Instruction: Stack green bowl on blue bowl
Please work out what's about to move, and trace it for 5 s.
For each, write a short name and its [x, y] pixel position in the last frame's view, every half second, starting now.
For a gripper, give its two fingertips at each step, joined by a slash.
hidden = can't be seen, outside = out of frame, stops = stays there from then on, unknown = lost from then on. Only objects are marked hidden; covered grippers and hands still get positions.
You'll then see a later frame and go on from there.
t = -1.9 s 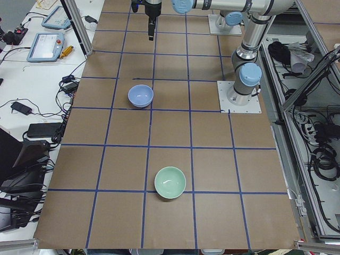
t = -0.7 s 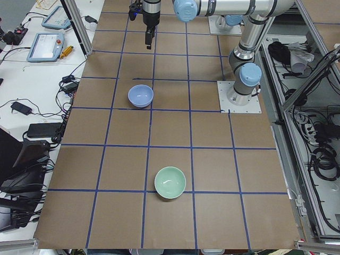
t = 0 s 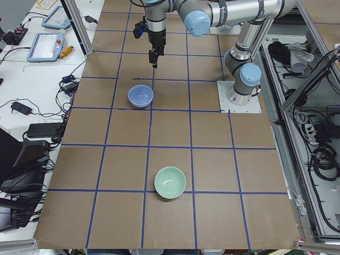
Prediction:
robot's left gripper: [155, 68]/[162, 57] [160, 88]/[172, 77] [165, 119]/[181, 110] [172, 145]/[189, 138] [173, 162]/[191, 158] [174, 174]/[191, 172] [174, 177]/[191, 174] [174, 180]/[191, 177] [174, 180]/[189, 178] [176, 181]/[188, 179] [177, 180]/[187, 178]

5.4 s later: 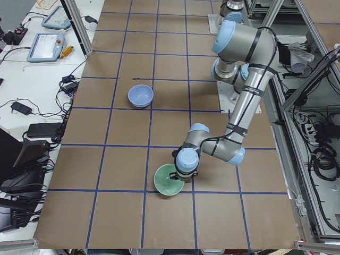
green bowl: [169, 180] [169, 180] [166, 178] [160, 170] [151, 145] [142, 117] [132, 88] [134, 86] [135, 83] [137, 88] [139, 92]
robot's left gripper: [180, 178]/[184, 178] [182, 178]/[183, 178] [181, 178]/[182, 178] [175, 170]/[176, 170] [161, 149]/[162, 149] [148, 117]/[149, 117] [146, 88]/[147, 88] [149, 81]/[149, 81] [148, 85]/[148, 85] [150, 89]/[151, 89] [149, 90]/[152, 90]

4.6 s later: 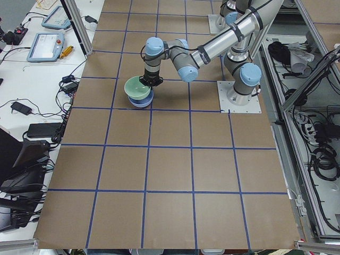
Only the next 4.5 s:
green bowl: [138, 88] [139, 93] stops
robot's left gripper: [150, 89]/[151, 89] [149, 91]/[152, 91] [142, 88]/[155, 88] [138, 75]/[153, 72] [140, 57]/[152, 49] [146, 44]/[154, 34] [154, 41]/[157, 30] [158, 41]/[159, 30] [161, 37]/[162, 27] [161, 36]/[162, 25]

